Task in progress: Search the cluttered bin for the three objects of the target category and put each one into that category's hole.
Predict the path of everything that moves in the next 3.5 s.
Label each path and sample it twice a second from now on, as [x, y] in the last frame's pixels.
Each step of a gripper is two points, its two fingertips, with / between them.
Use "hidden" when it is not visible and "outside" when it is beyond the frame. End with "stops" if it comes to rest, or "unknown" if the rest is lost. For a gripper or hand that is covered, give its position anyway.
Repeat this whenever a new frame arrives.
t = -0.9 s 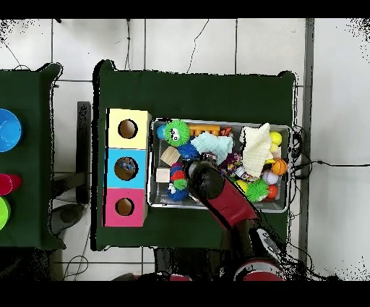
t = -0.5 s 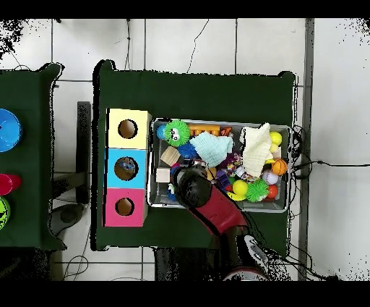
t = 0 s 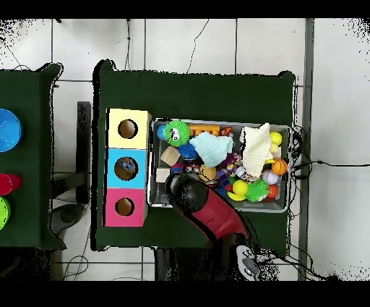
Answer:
gripper: [193, 172]/[192, 183] [198, 174]/[196, 185] [200, 175]/[198, 186] [198, 178]/[197, 189] [196, 179]/[195, 190] [200, 180]/[200, 191] [207, 175]/[207, 186] [207, 174]/[208, 185]

